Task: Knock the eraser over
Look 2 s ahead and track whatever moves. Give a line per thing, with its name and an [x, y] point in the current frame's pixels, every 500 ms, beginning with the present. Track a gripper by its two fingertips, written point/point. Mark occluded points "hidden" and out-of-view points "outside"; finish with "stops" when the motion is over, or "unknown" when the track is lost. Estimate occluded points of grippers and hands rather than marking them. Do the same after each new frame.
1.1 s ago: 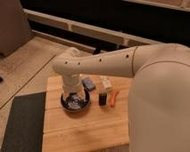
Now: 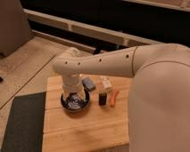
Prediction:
robot's right gripper: [66, 100]/[85, 98] [66, 100]/[85, 98] [69, 100]/[87, 97] [82, 98]/[99, 97] [87, 103]/[103, 104]

